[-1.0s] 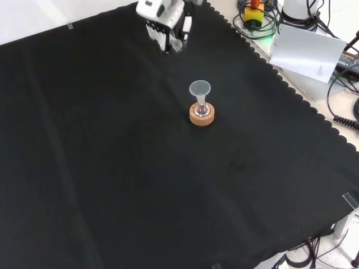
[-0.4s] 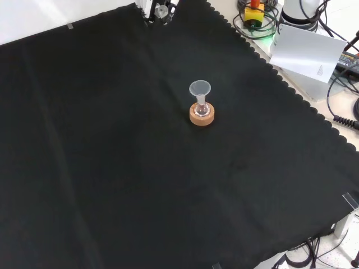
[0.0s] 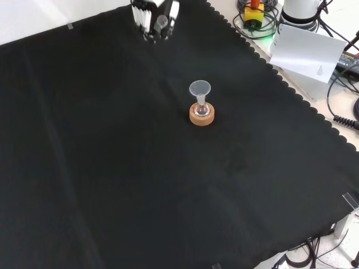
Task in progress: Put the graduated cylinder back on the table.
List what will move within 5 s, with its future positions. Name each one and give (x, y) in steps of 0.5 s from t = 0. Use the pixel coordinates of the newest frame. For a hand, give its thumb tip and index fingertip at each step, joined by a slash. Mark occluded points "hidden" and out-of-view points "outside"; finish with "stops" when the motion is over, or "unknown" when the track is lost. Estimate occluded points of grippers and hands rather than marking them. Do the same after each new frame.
clear graduated cylinder: (160, 26) (161, 55) (149, 53) (144, 62) (139, 71) (134, 80) (130, 85) (129, 88) stops
white five-fingered robot hand: (167, 37)/(152, 40) (169, 62)/(155, 67) (155, 59)/(142, 61) (150, 67)/(137, 70) (145, 76)/(132, 79) (140, 85)/(127, 88) (137, 89)/(124, 93) (135, 92)/(123, 96) (136, 93)/(124, 98) (135, 92)/(123, 98) (135, 91)/(118, 98)

